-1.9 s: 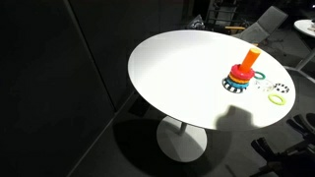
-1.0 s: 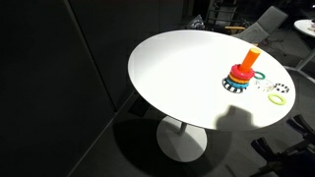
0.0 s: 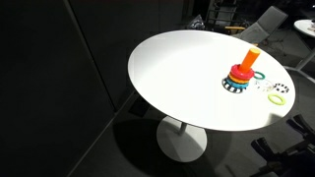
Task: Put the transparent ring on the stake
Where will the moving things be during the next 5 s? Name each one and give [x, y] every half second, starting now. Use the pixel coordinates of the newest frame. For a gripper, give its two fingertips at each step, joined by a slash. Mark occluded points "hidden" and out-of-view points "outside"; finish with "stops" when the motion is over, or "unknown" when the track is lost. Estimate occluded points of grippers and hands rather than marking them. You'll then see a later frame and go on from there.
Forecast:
gripper: outside outside outside outside outside outside outside outside/[308, 68] outside/[307, 69] outside/[297, 70] [299, 70]/[283, 74]

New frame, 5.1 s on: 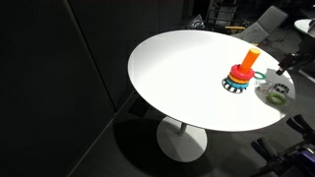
transparent ring: [264, 86] [264, 86] [263, 87] [262, 87] [262, 87] [263, 86] [264, 85] [264, 85] [263, 80] [260, 77] [258, 78]
gripper: [294, 71]/[278, 75] [279, 75]/[265, 79] [273, 80]/[260, 83] [270, 81]/[258, 86] [269, 82]/[257, 86] [270, 82]/[258, 87] [270, 82]/[259, 87] [271, 82]/[260, 86] [272, 75]/[260, 80] [272, 66]/[260, 70] [273, 62]/[260, 66]

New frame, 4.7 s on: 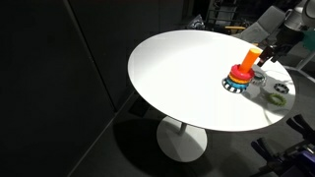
transparent ring: [258, 78] [258, 78] [258, 78] [258, 78] [258, 78] [258, 78] [258, 78] [258, 78] [259, 73] [261, 66] [259, 54]
gripper: [272, 62]/[259, 66] [275, 63]/[261, 67] [280, 67]/[264, 70] [279, 72]/[262, 74] [272, 74]/[255, 76] [266, 75]/[250, 78] [265, 77]/[248, 79] [264, 77]/[249, 80] [266, 76]/[250, 78] [268, 67]/[251, 69] [269, 54]/[252, 55]

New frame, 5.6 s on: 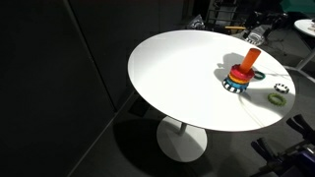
transparent ring: [255, 38] [250, 36] [245, 33] [249, 36] [255, 40] [261, 45] [265, 47] [264, 46] [263, 45] stops
gripper: [262, 39]/[245, 38] [254, 35]/[237, 32] [253, 35]/[236, 32] [258, 35]/[240, 31] [262, 43]/[244, 41] [268, 47]/[250, 47] [272, 48]/[253, 49] [271, 45]/[252, 47] [271, 45]/[251, 47] [270, 45]/[250, 46] [268, 46]/[249, 47]

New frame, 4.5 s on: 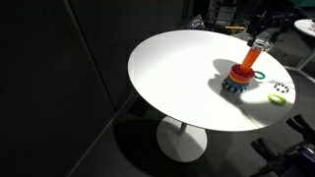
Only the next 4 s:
transparent ring: [262, 45] [261, 45] [259, 46] [260, 49] [261, 51] [254, 58] [246, 66] stops
gripper: [270, 45]/[250, 46] [268, 46]/[249, 47] [267, 48]/[248, 48] [267, 51]/[248, 50] [269, 52]/[249, 51] [270, 54]/[250, 54] [271, 53]/[251, 53] [285, 49]/[265, 50] [313, 36]/[290, 39]

